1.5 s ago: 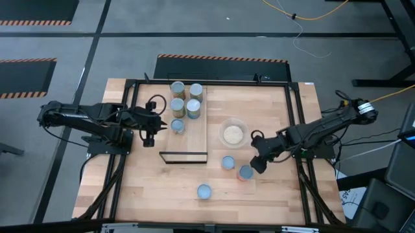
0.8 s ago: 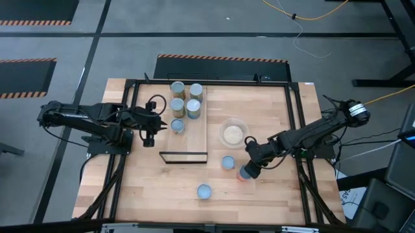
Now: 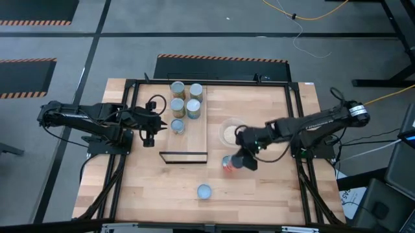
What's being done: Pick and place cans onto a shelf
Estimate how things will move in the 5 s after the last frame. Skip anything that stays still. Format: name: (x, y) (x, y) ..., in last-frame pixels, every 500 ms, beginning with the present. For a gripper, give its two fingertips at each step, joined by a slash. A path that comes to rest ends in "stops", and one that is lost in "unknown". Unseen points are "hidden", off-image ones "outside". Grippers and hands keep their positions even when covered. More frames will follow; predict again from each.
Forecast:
red-labelled can: (232, 163) (219, 149) (206, 136) (200, 130) stops
robot's right gripper: (237, 157)/(237, 156) (225, 127)/(225, 127) (203, 122)/(203, 122) (200, 123)/(200, 123) (199, 123)/(199, 122) (199, 124)/(197, 121) (200, 124)/(199, 121) (202, 124)/(203, 122) stops

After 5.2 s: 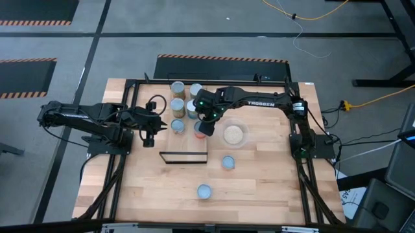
robot's right gripper: (205, 125)/(206, 123) (204, 125)/(205, 122) (204, 122)/(205, 119) (204, 122)/(205, 120) (204, 124)/(204, 122) (202, 123)/(202, 122) (197, 121)/(197, 121) (194, 124)/(194, 123) (194, 124)/(193, 123) (194, 125)/(192, 122) (192, 125)/(189, 121)

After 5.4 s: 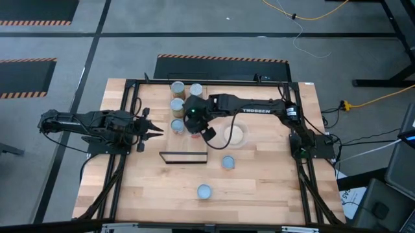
robot's right gripper: (191, 128)/(188, 123) (192, 131)/(191, 126) (193, 136)/(192, 131) (194, 133)/(193, 129) (193, 131)/(193, 131) (197, 131)/(197, 131) stops

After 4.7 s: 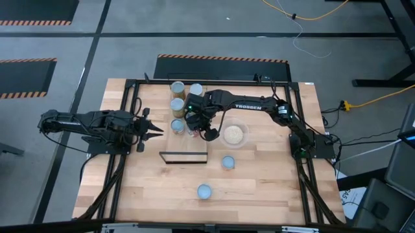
robot's left gripper: (164, 132)/(164, 135) (164, 132)/(164, 135) (164, 132)/(164, 135) (164, 133)/(163, 135) (166, 134)/(165, 136) (178, 143)/(177, 146) (198, 178)/(196, 181) (207, 207)/(206, 210) (206, 199)/(205, 202) (205, 198)/(205, 201) (204, 196)/(204, 198)
robot's right gripper: (197, 132)/(197, 132) (197, 133)/(196, 131) (199, 132)/(196, 128) (210, 133)/(207, 129) (226, 149)/(223, 145) (244, 154)/(243, 149) (250, 162)/(249, 157) stops

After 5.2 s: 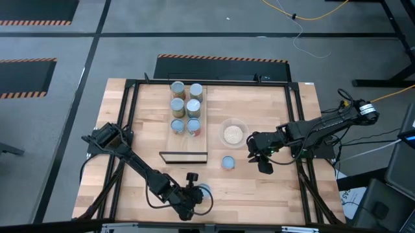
robot's left gripper: (203, 195)/(203, 198) (207, 193)/(207, 194) (207, 195)/(207, 196) (209, 197)/(209, 201) (210, 197)/(210, 201) (199, 211)/(199, 215) (197, 206)/(198, 211) (200, 198)/(201, 202) (197, 190)/(199, 194) (193, 190)/(195, 194) (198, 200)/(199, 204)
robot's right gripper: (249, 162)/(248, 158) (245, 163)/(244, 158) (245, 163)/(244, 158) (245, 163)/(244, 158) (243, 164)/(242, 159) (232, 177)/(231, 172) (221, 182)/(220, 178) (214, 186)/(213, 181) (211, 191)/(210, 186) (213, 190)/(212, 185) (209, 178)/(209, 173)

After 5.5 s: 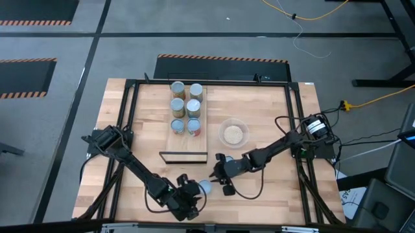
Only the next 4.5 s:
robot's left gripper: (201, 193)/(202, 197) (195, 185)/(197, 188) (196, 196)/(197, 200) (202, 191)/(203, 195) (199, 186)/(200, 190) (195, 187)/(196, 191) (197, 195)/(198, 199) (201, 191)/(202, 195) (199, 187)/(200, 191) (197, 197)/(197, 202)
robot's right gripper: (211, 182)/(210, 178) (214, 189)/(212, 185) (211, 180)/(210, 175) (210, 178)/(209, 174) (213, 186)/(212, 182) (214, 188)/(213, 184) (211, 181)/(210, 176) (213, 184)/(211, 180) (214, 188)/(213, 184) (217, 190)/(216, 186)

